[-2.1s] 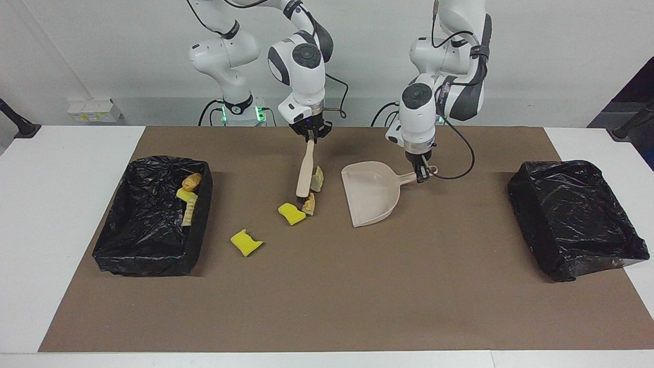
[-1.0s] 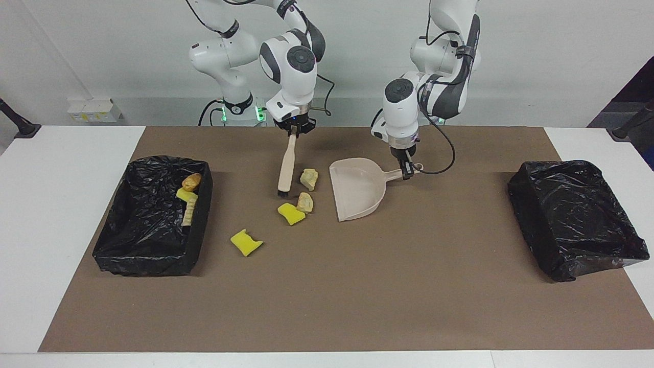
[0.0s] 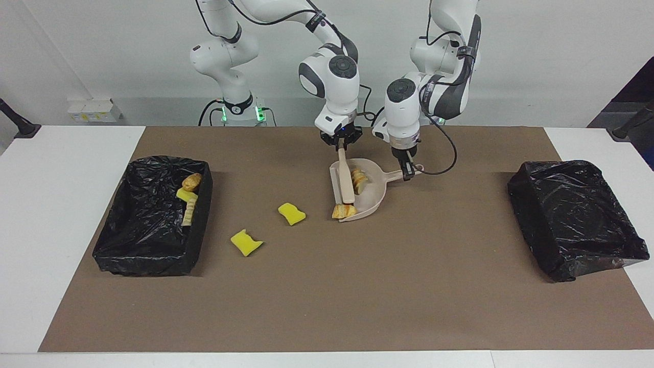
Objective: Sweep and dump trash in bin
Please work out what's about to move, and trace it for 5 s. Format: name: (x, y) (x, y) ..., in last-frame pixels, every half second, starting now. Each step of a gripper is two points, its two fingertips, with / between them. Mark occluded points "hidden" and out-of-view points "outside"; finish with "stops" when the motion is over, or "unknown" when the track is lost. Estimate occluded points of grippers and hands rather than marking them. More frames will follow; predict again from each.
beige hand brush: (345, 177) (347, 179) (316, 198) (265, 229) (233, 241) (232, 239) (290, 219) (293, 200) (291, 196) (298, 198) (327, 188)
beige dustpan: (361, 187) (372, 196) (373, 198) (376, 202) (376, 203) (375, 202) (368, 194) (363, 191) (353, 188) stops
toy croissant: (359, 180) (371, 189) (373, 190) (375, 193) (376, 193) (377, 190) (370, 182) (365, 181) (355, 178) stops
toy bread roll: (343, 212) (354, 222) (357, 223) (366, 226) (377, 225) (380, 223) (373, 213) (368, 211) (358, 208) stops
yellow and green sponge piece: (291, 213) (291, 213) (291, 213) (291, 213) (291, 213) (291, 213) (308, 204) (311, 199) (312, 198) (323, 193) (341, 180)
yellow sponge piece: (245, 242) (245, 242) (245, 242) (245, 242) (244, 242) (240, 242) (301, 221) (305, 204) (302, 201) (308, 197) (336, 188)
robot's left gripper: (404, 174)/(407, 180) (416, 183)/(418, 190) (418, 187)/(421, 193) (420, 194)/(423, 201) (421, 194)/(425, 201) (420, 184)/(424, 191) (412, 172)/(415, 179) (406, 170)/(410, 177) (395, 166)/(399, 173) stops
robot's right gripper: (338, 150)/(344, 149) (340, 150)/(347, 150) (308, 168)/(316, 167) (260, 194)/(268, 194) (231, 205)/(239, 205) (228, 205)/(236, 205) (284, 186)/(291, 185) (288, 166)/(295, 166) (285, 164)/(293, 164) (292, 167)/(300, 167) (319, 158)/(326, 156)

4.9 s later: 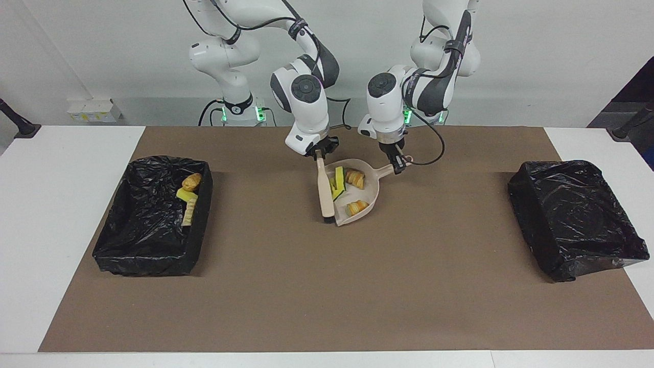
beige hand brush: (325, 189) (336, 184) (331, 182) (326, 178) (323, 174) (322, 173) (317, 177) (330, 168) (358, 152) stops
beige dustpan: (353, 188) (354, 195) (361, 199) (364, 200) (364, 200) (365, 200) (369, 201) (381, 203) (410, 199) (457, 195) (514, 189)
toy croissant: (356, 179) (358, 187) (363, 191) (365, 192) (365, 192) (367, 192) (372, 194) (383, 196) (414, 193) (460, 190) (517, 185)
toy bread roll: (357, 208) (357, 215) (362, 218) (364, 220) (364, 220) (366, 220) (370, 222) (383, 226) (413, 225) (460, 221) (516, 216)
yellow and green sponge piece: (339, 179) (346, 183) (351, 182) (353, 181) (353, 181) (356, 181) (361, 181) (374, 182) (403, 177) (450, 173) (506, 169)
yellow sponge piece: (334, 188) (344, 188) (343, 187) (338, 184) (337, 184) (341, 184) (345, 185) (360, 185) (389, 187) (437, 184) (494, 180)
robot's left gripper: (394, 167)/(397, 174) (396, 178)/(399, 184) (403, 183)/(407, 189) (405, 184)/(408, 190) (405, 184)/(408, 190) (407, 185)/(411, 192) (411, 189)/(415, 196) (423, 193)/(427, 200) (457, 186)/(462, 195) (501, 184)/(506, 193) (564, 180)/(569, 188)
robot's right gripper: (316, 159)/(323, 158) (327, 154)/(334, 153) (326, 153)/(333, 152) (314, 151)/(321, 150) (312, 142)/(320, 141) (314, 141)/(321, 140) (307, 145)/(315, 145) (326, 138)/(333, 138) (356, 125)/(362, 125) (358, 126)/(365, 126) (354, 130)/(361, 130)

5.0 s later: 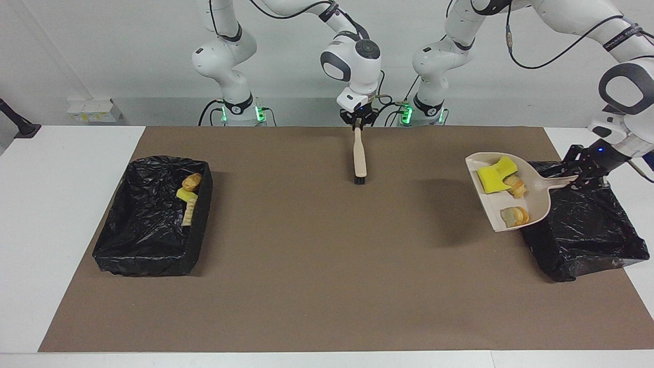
beige dustpan: (512, 189) (567, 188) (599, 200) (620, 201) (635, 173) (601, 184) (520, 200) (461, 216) (410, 239) (365, 251) (359, 250)
toy croissant: (515, 185) (570, 183) (593, 193) (585, 212) stops
toy bread roll: (514, 216) (566, 213) (596, 227) (594, 241) (591, 248) stops
yellow and green sponge piece: (504, 169) (554, 169) (568, 183) (559, 199) (554, 202) stops
yellow sponge piece: (492, 180) (543, 182) (568, 202) (567, 222) stops
robot's left gripper: (561, 180)/(566, 188) (628, 175)/(634, 184) outside outside outside outside (577, 164)/(585, 172) (504, 172)/(513, 179) (427, 194)/(437, 198) (365, 205)/(374, 206) (372, 209)/(400, 208)
robot's right gripper: (354, 130)/(361, 130) (352, 132)/(360, 132) (349, 138)/(369, 138) (325, 155)/(353, 155) (247, 159)/(281, 162) (180, 128)/(217, 133) (164, 118)/(203, 121) (165, 121)/(205, 124) (159, 120)/(198, 124) stops

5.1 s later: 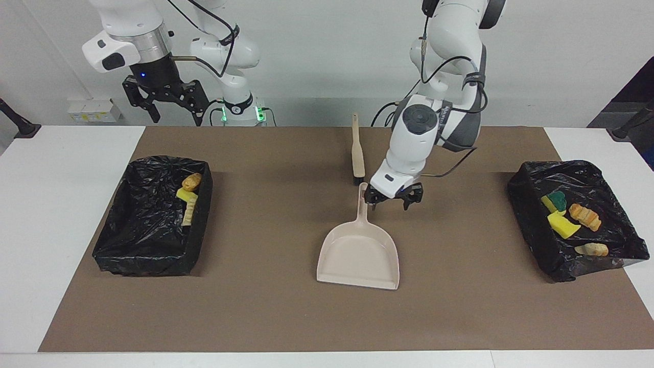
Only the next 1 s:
robot's left gripper: (377, 209)/(407, 208) (457, 204)/(490, 205) (488, 161)/(523, 163)

